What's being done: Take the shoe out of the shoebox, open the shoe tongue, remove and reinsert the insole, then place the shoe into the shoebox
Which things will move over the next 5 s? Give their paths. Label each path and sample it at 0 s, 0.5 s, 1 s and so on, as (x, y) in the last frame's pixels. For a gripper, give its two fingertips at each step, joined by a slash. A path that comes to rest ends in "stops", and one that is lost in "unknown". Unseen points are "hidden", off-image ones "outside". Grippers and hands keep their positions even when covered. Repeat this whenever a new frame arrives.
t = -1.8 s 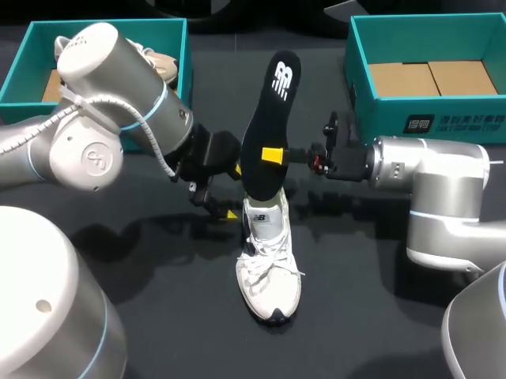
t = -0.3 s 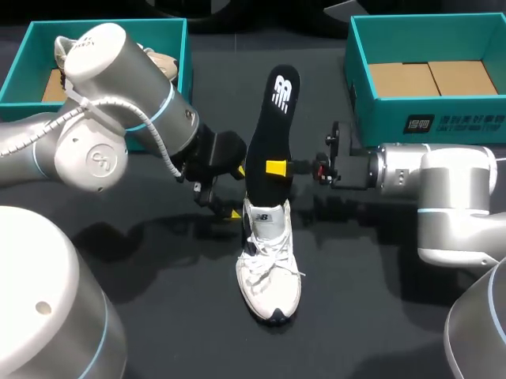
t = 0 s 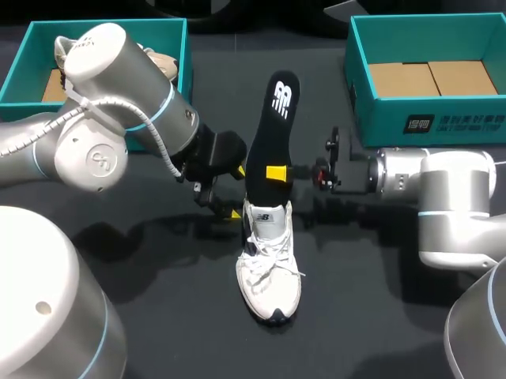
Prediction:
black insole: (271, 149) (267, 165) (267, 180) (265, 182) (265, 179) (265, 179) (265, 179) (266, 193) (267, 211) (267, 213) (268, 223)
robot's right gripper: (266, 173)/(266, 172) (262, 188)/(262, 187) (263, 203)/(263, 203) (259, 205)/(259, 205) (258, 198)/(257, 196) (256, 188)/(254, 184) (254, 172)/(253, 170) (255, 188)/(255, 187) (255, 205)/(255, 204) (255, 186)/(254, 182) (258, 188)/(258, 188)

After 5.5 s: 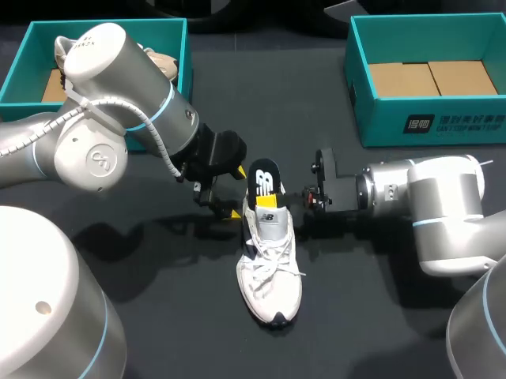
black insole: (268, 234) (267, 233) (268, 246) (268, 244) (269, 247) stops
robot's left gripper: (241, 182)/(236, 217) (241, 182)/(236, 217) (241, 182)/(236, 217) (241, 182)/(236, 217) (241, 182)/(236, 217) (241, 182)/(236, 217) (240, 180)/(234, 216) (232, 172)/(224, 209) (205, 158)/(193, 195) (179, 140)/(156, 174) (167, 125)/(139, 156)
robot's right gripper: (256, 204)/(256, 203) (253, 182)/(253, 180) (255, 200)/(255, 199) (250, 192)/(251, 187) (254, 184)/(254, 183) (252, 205)/(252, 205) (247, 191)/(250, 185) (256, 180)/(262, 173) (275, 161)/(282, 156) (297, 140)/(304, 139) (303, 138)/(303, 138)

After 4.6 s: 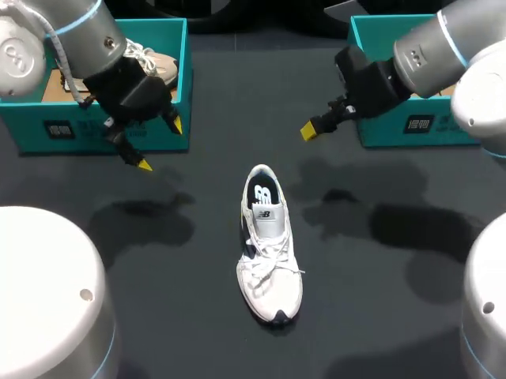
robot's left gripper: (175, 136)/(150, 169) (168, 125)/(140, 156) (155, 126)/(120, 153) (142, 118)/(106, 145) stops
robot's right gripper: (302, 137)/(306, 137) (303, 138)/(303, 138) (288, 150)/(288, 150) (269, 172)/(269, 172) (269, 183)/(270, 183) (262, 198)/(262, 198) (264, 209)/(264, 209) (261, 188)/(262, 188) (271, 188)/(271, 188) (266, 200)/(266, 200) (271, 197)/(271, 197)

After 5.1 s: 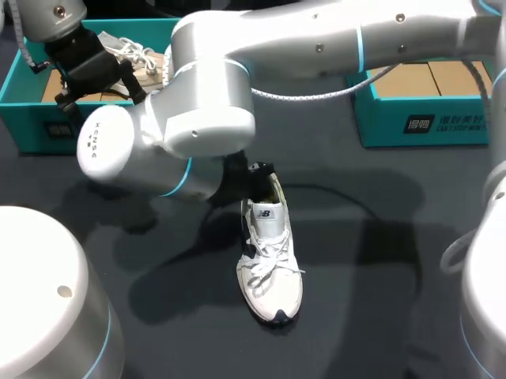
robot's right gripper: (273, 197)/(274, 197) (275, 212)/(275, 212) (267, 193)/(267, 193) (280, 202)/(280, 201) (274, 200)/(274, 200) (283, 204)/(283, 203) (275, 210)/(276, 210) (274, 189)/(274, 189) (277, 205)/(277, 205) (267, 215)/(267, 214) (266, 207)/(266, 207)

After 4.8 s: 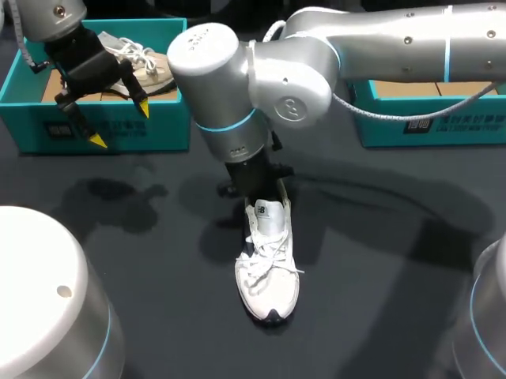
robot's right gripper: (268, 216)/(268, 216) (268, 206)/(269, 206) (262, 214)/(267, 213) (252, 217)/(273, 215) (241, 215)/(283, 211) (254, 217)/(283, 217) (246, 215)/(289, 216) (247, 217)/(290, 219) (245, 221)/(289, 223) (247, 227)/(288, 227) (247, 233)/(287, 233)

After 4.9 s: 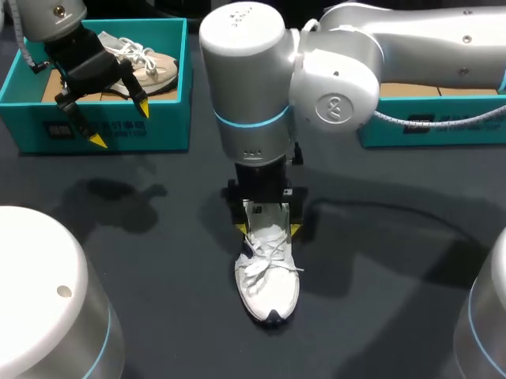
robot's right gripper: (248, 232)/(288, 232) (249, 248)/(286, 247) (248, 251)/(269, 249) (256, 225)/(272, 222) (262, 224)/(274, 223) (264, 219)/(276, 218) (258, 206)/(276, 199) (242, 198)/(273, 168) (252, 190)/(265, 150) (259, 186)/(258, 146) (263, 187)/(261, 149)

